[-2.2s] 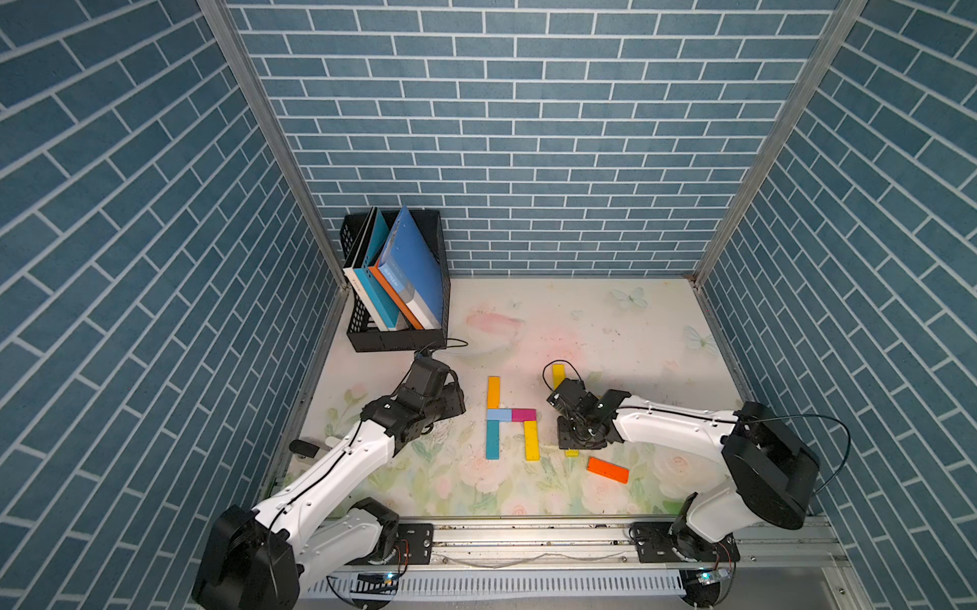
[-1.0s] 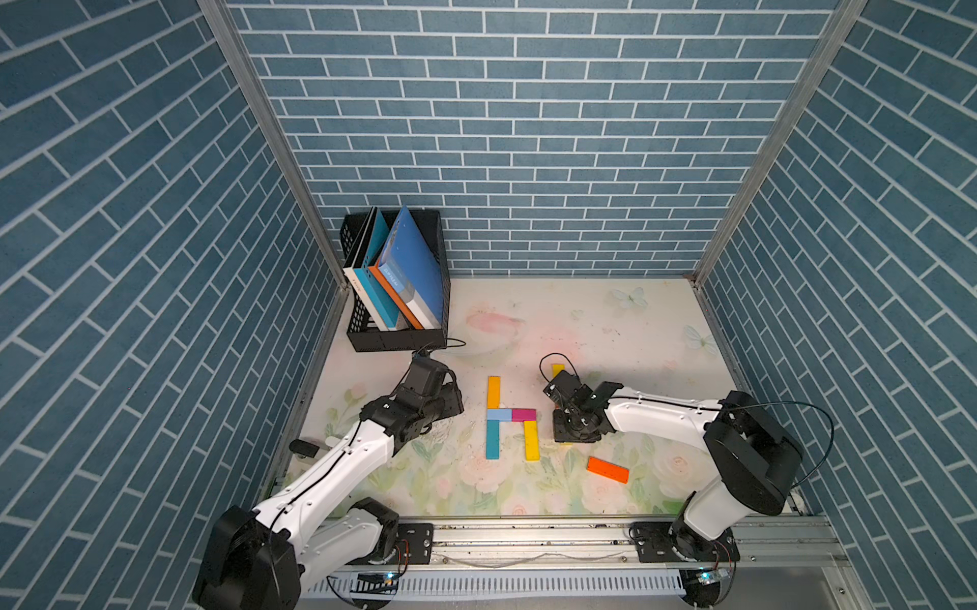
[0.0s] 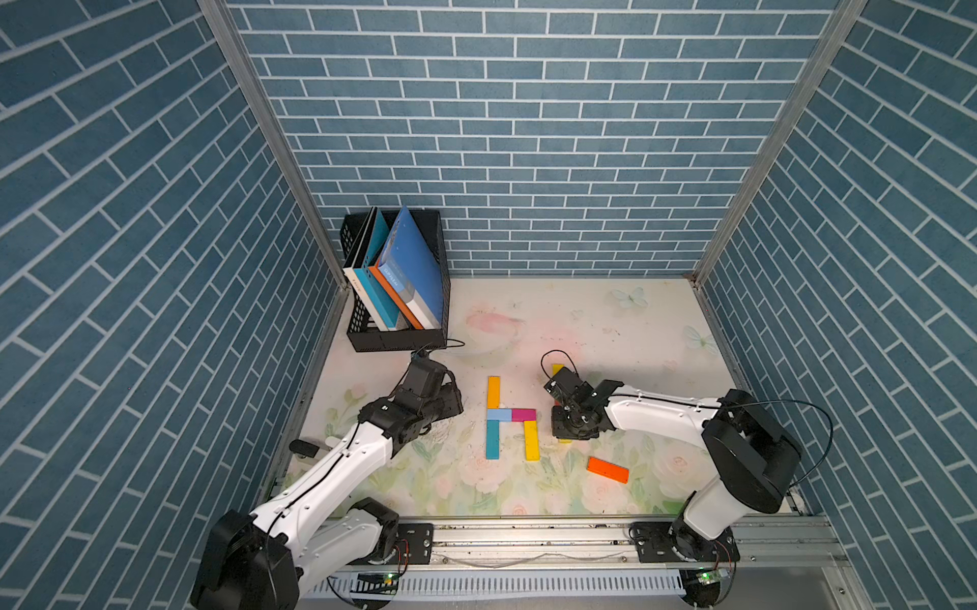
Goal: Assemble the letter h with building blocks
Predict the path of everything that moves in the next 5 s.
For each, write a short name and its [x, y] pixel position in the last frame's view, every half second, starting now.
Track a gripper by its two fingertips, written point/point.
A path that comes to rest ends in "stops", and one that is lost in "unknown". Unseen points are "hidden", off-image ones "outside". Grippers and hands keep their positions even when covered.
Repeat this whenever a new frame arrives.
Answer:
robot's right gripper: [557, 430]/[568, 430] [554, 427]/[574, 428] [553, 427]/[573, 428] [556, 426]/[567, 427] [550, 422]/[569, 424] [556, 422]/[567, 423] [553, 421]/[567, 422] [552, 419]/[577, 420] [585, 449]/[617, 453] [579, 469]/[607, 469] [593, 490]/[616, 488]

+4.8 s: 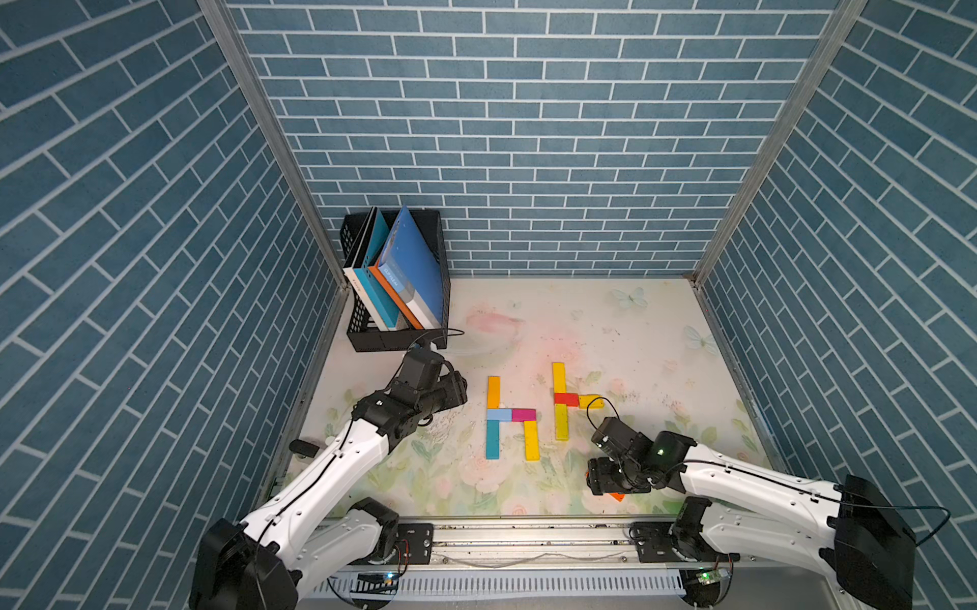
long red-orange block: [609, 483] [608, 477] [603, 444] [600, 432] [599, 427] stops
robot's right gripper: [588, 483]/[618, 482] [603, 480]/[615, 480] [593, 438]/[611, 439] [594, 433]/[605, 433] [593, 425]/[604, 425] [587, 422]/[609, 422] [582, 393]/[612, 396] [572, 391]/[603, 397] stops

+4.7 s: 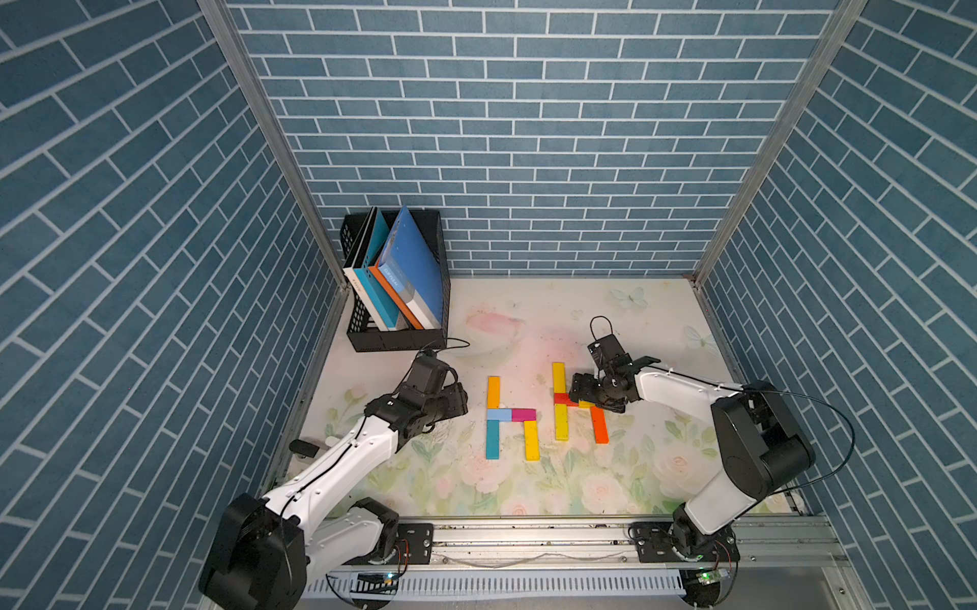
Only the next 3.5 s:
robot's left gripper: [444, 402]/[467, 396] [444, 402]/[466, 396] [442, 392]/[469, 385] [392, 326]/[435, 315] [362, 379]/[400, 368] [366, 367]/[404, 358] stops
robot's right gripper: [569, 396]/[599, 403] [571, 395]/[601, 402] [594, 377]/[629, 383] [655, 377]/[696, 396] [697, 400]/[736, 425] [656, 355]/[695, 364] stops

